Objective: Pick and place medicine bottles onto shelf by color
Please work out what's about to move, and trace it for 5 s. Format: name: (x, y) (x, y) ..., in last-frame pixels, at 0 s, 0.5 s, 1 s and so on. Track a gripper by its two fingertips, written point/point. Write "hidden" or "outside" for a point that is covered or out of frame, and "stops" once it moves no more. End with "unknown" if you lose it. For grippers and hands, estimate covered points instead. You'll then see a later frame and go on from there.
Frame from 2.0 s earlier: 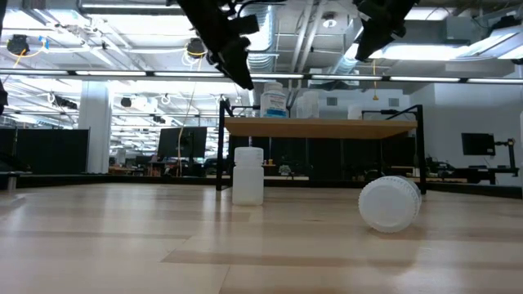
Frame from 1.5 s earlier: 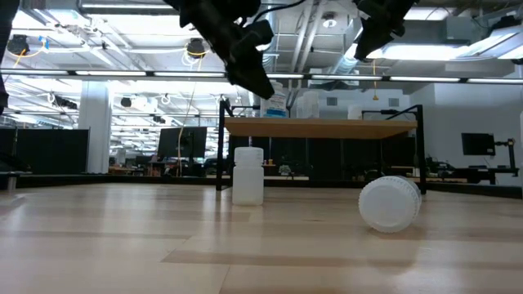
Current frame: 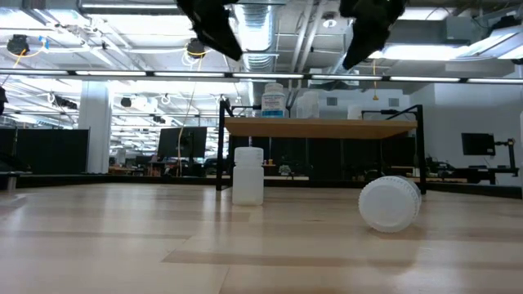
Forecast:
translucent plastic bottle: (311, 107) (311, 107) (311, 107) (311, 107) (311, 107) (311, 107) (311, 107) (316, 107) (323, 106) stops
robot's left gripper: (239, 60)/(241, 57) (226, 59)/(227, 55) (227, 58)/(228, 54) (227, 58)/(228, 54) (208, 64)/(206, 60) (204, 59)/(202, 55) stops
robot's right gripper: (343, 66)/(345, 68) (323, 96)/(324, 98) (311, 64)/(314, 66) (301, 63)/(305, 65) (299, 84)/(306, 87) (300, 89)/(308, 92) (297, 94)/(305, 97) (301, 96)/(309, 99) (300, 101)/(307, 103) stops

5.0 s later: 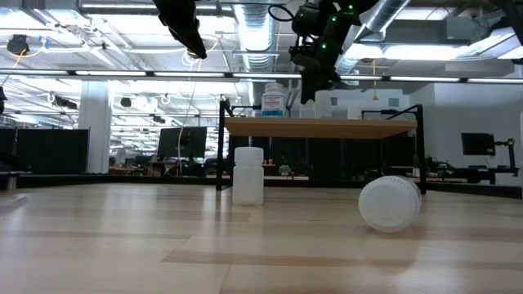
translucent plastic bottle: (323, 106) (323, 106) (323, 106) (323, 106) (323, 106) (323, 106) (322, 106) (319, 107) (315, 108) (312, 110) (311, 111)
robot's right gripper: (303, 103)/(308, 104) (302, 103)/(309, 104) (302, 85)/(310, 87) (341, 77)/(344, 81) (360, 69)/(358, 75) (342, 88)/(345, 94) (334, 108)/(336, 109) (326, 103)/(328, 104) (318, 105)/(320, 106) (312, 105)/(314, 106) (318, 108)/(319, 108)

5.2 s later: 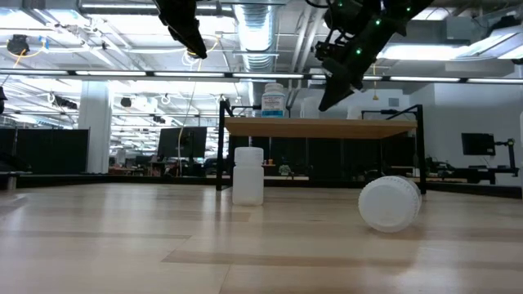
robot's left gripper: (205, 59)/(204, 54) (205, 59)/(204, 54) (205, 58)/(204, 54) (205, 58)/(204, 54) (206, 46)/(200, 34) (211, 40)/(202, 26) (198, 36)/(186, 16) (191, 60)/(175, 42) (194, 53)/(177, 34) (195, 52)/(178, 33) (178, 56)/(158, 38)
robot's right gripper: (320, 109)/(322, 109) (319, 107)/(320, 107) (319, 107)/(320, 106) (319, 78)/(320, 78) (358, 55)/(356, 57) (380, 56)/(375, 59) (361, 14)/(356, 21) outside outside outside outside

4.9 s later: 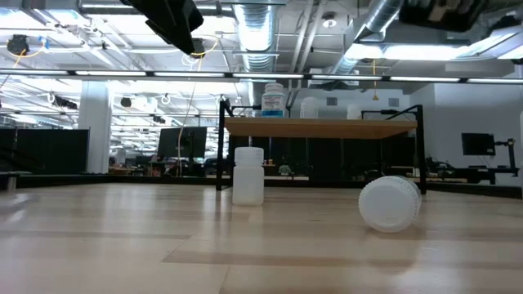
translucent bottle with pink contents: hidden hidden hidden hidden hidden hidden hidden hidden hidden (521, 175) (497, 168)
robot's left gripper: (192, 51)/(174, 32) (95, 70)/(61, 58) outside outside outside stops
robot's right gripper: outside outside outside/(501, 8) outside outside outside outside outside outside/(516, 142) outside/(496, 155) outside/(499, 143)

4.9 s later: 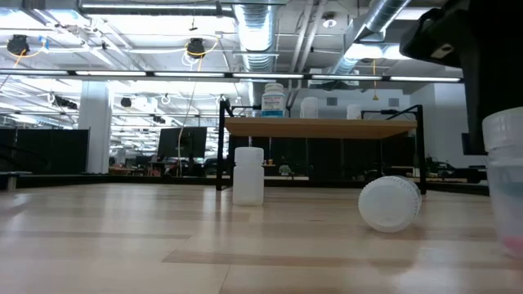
translucent bottle with pink contents: (518, 183) (412, 109) (325, 60) (318, 93) (314, 104) stops
robot's right gripper: outside/(508, 151) (403, 20)/(384, 32) (326, 53)/(323, 56) (317, 88)/(316, 91) (310, 93)/(310, 95) (312, 93)/(311, 96) (310, 92)/(310, 94) (321, 49)/(319, 56) (326, 77)/(323, 84) (322, 85)/(320, 89) (317, 88)/(315, 91)

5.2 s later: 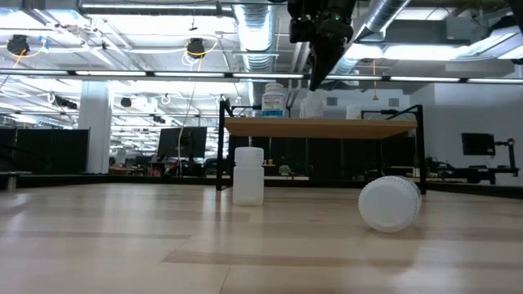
translucent white-capped bottle: (248, 176) (248, 176) (248, 176) (250, 176) (251, 176) (263, 176) (275, 176) (282, 176) (301, 176) (320, 176) (331, 176)
robot's left gripper: outside outside outside (212, 80)/(204, 74) (203, 183)/(191, 193) (265, 177)/(264, 183) (309, 146)/(312, 149) (253, 135)/(236, 140) (238, 166)/(214, 173) (274, 185)/(256, 194) (329, 154)/(317, 165)
robot's right gripper: (315, 88)/(313, 90) (310, 80)/(308, 82) (357, 8)/(351, 15) outside (453, 15)/(441, 27) (448, 12)/(437, 23) (448, 12)/(437, 23) (444, 13)/(433, 24) (443, 13)/(433, 24) (440, 11)/(430, 22) (439, 10)/(428, 21)

